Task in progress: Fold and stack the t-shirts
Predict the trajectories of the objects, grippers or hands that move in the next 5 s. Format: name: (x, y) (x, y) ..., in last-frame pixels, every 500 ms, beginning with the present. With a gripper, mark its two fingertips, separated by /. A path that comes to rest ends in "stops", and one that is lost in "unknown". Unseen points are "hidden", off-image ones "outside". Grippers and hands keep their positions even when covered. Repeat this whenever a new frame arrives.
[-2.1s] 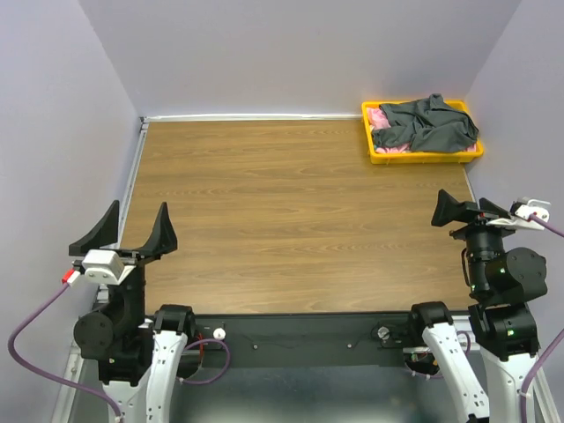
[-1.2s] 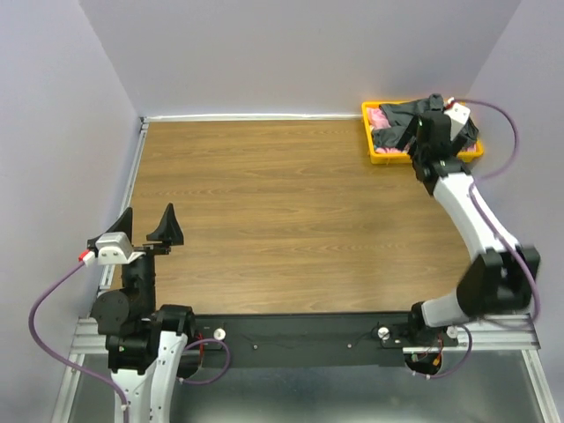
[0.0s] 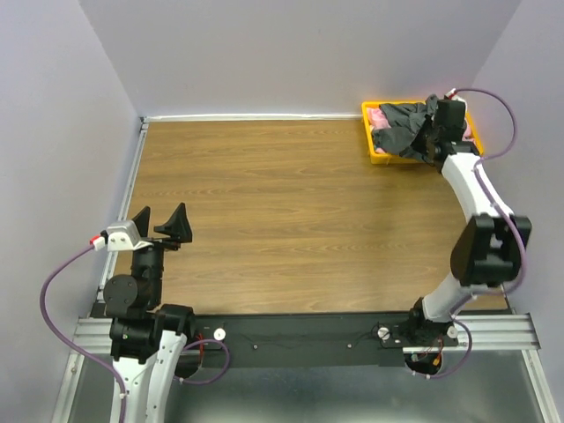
dark grey t-shirt: (412, 130) (360, 184) (306, 227) (277, 249) (277, 249) (278, 247) (280, 238) (283, 229) (285, 222) (289, 219) (275, 228)
robot's left gripper: (150, 205)/(181, 202) (152, 205)/(181, 204) (169, 200)/(197, 195) (239, 225)/(262, 221) (249, 234)/(273, 229) (252, 228)/(275, 224) (250, 187)/(273, 183) (254, 169)/(278, 169) (224, 201)/(249, 194) (223, 243)/(238, 236) (216, 197)/(232, 192)
robot's right gripper: (412, 143)/(412, 143) (281, 244)/(281, 244) (276, 225)/(293, 224) (361, 223)/(375, 230) (346, 225)/(357, 232) (352, 234)/(352, 234) (373, 230)/(373, 230) (376, 254)/(387, 262) (351, 237)/(361, 239) (333, 256)/(342, 257) (282, 286)/(292, 283)

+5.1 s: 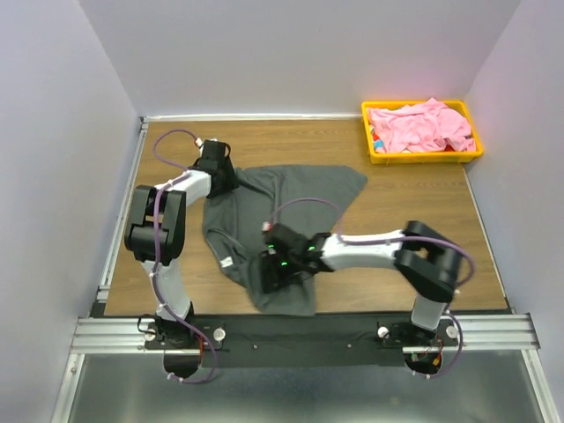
dark grey t-shirt: (273, 229) (256, 231) (262, 228) (270, 222) (279, 206) (279, 206) (277, 198) (276, 187) stops
robot's left gripper: (216, 190)/(232, 186) (199, 154)/(224, 148) (216, 235)/(238, 230) (226, 209)/(248, 205) (230, 167)/(253, 165) (213, 227)/(234, 220) (214, 227)/(228, 222) (206, 198)/(225, 192) (195, 226)/(217, 218) (202, 243)/(217, 238) (209, 248)/(222, 244)
robot's right gripper: (265, 291)/(275, 287) (277, 238)/(288, 237) (326, 213)/(336, 214) (344, 233)/(355, 236) (344, 233)/(358, 238) (346, 229)/(363, 233) (351, 230)/(366, 233) (353, 207)/(367, 209) (357, 210)/(373, 213) (359, 222)/(375, 225) (360, 224)/(376, 227)

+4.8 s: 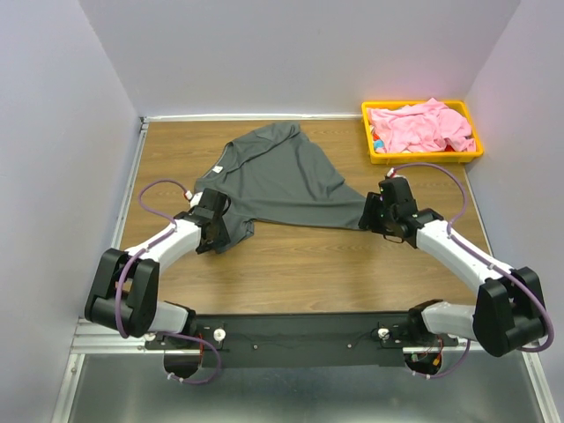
dark grey t-shirt: (278, 183) (278, 183) (278, 183) (278, 183) (278, 183) (278, 184) (271, 166) (254, 119) (249, 135) (259, 189) (286, 236)
robot's left gripper: (208, 248)/(223, 243) (216, 246)/(217, 246) (216, 243)/(216, 243) (216, 241)/(216, 241) (216, 238)/(216, 238) (218, 233)/(218, 233) (210, 217)/(210, 217) (135, 75)/(135, 75) (43, 45)/(43, 45) (107, 80)/(107, 80) (209, 169)/(209, 169)
robot's right gripper: (360, 223)/(376, 226) (361, 224)/(377, 228) (369, 227)/(383, 233) (368, 227)/(377, 232) (366, 224)/(375, 230) (371, 226)/(373, 227) (379, 224)/(379, 224) (394, 95)/(394, 95) (438, 85)/(438, 85) (413, 119)/(413, 119) (371, 180)/(371, 180)

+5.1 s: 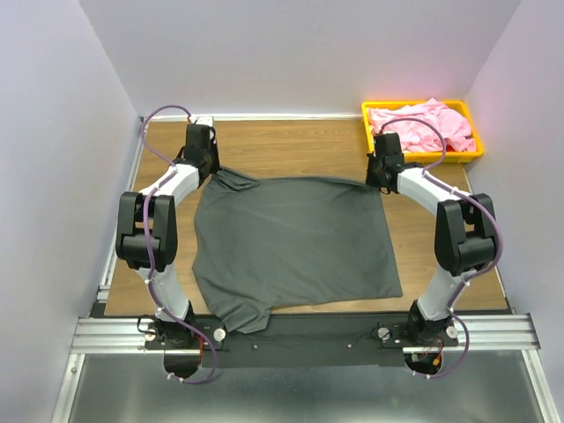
robot's left gripper: (213, 164)/(213, 164) (220, 155)/(220, 155) (221, 157)/(221, 157) (213, 171)/(213, 171) (212, 203)/(212, 203) (219, 229)/(219, 229) (223, 230)/(223, 230) (229, 232)/(229, 232) (236, 236)/(236, 236) (237, 254)/(241, 250) (202, 220)/(214, 209)
robot's right gripper: (372, 180)/(372, 180) (378, 172)/(378, 172) (381, 166)/(381, 166) (383, 168)/(383, 168) (388, 185)/(388, 185) (388, 199)/(388, 199) (390, 201)/(390, 201) (386, 204)/(396, 208) (377, 195)/(390, 199) (368, 194)/(380, 199) (373, 185)/(383, 189)

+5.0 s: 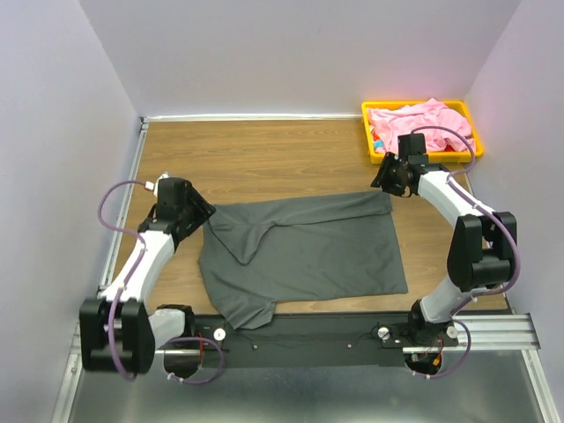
dark grey t-shirt: (298, 254) (297, 254) (293, 253) (283, 250) (283, 250) (283, 250) (283, 250) (283, 250) (282, 248) (280, 240) (276, 235)
robot's left gripper: (201, 220)/(214, 209) (201, 212)/(207, 208) (201, 210)/(201, 210) (192, 207)/(192, 207) (176, 197)/(189, 189) (196, 206)/(199, 204) (184, 197)/(189, 193) (188, 202)/(191, 200) (183, 201)/(183, 201) (187, 184)/(187, 184) (206, 181)/(224, 175)
robot's right gripper: (373, 185)/(383, 189) (369, 185)/(377, 189) (379, 195)/(386, 200) (386, 194)/(392, 198) (372, 188)/(379, 193) (349, 196)/(355, 200) (349, 194)/(355, 198) (349, 194)/(355, 198) (349, 193)/(356, 197) (353, 186)/(360, 190) (348, 177)/(356, 180)

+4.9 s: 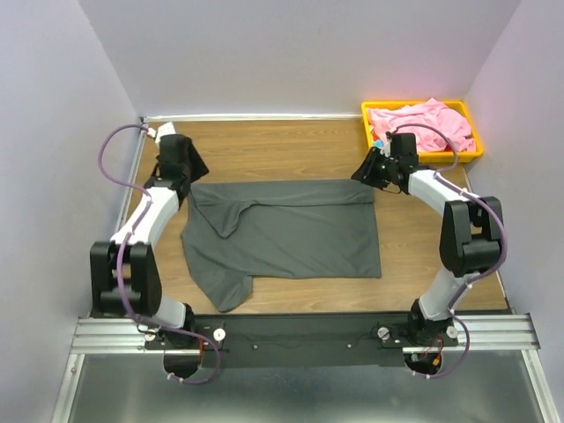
robot's left gripper: (188, 173)/(202, 166) (222, 222)/(243, 220) (220, 217)/(235, 217) (206, 196)/(220, 196) (207, 190)/(222, 189) (207, 196)/(222, 193) (214, 199)/(229, 196) (216, 200)/(231, 197) (211, 203)/(226, 198) (203, 199)/(218, 194) (202, 206)/(217, 200)
robot's right gripper: (352, 177)/(360, 181) (339, 202)/(348, 205) (337, 210)/(346, 213) (338, 211)/(347, 214) (306, 206)/(314, 207) (250, 205)/(256, 203) (235, 204)/(240, 203) (238, 204)/(242, 203) (242, 202)/(242, 202) (241, 205)/(241, 205) (256, 224)/(256, 224)

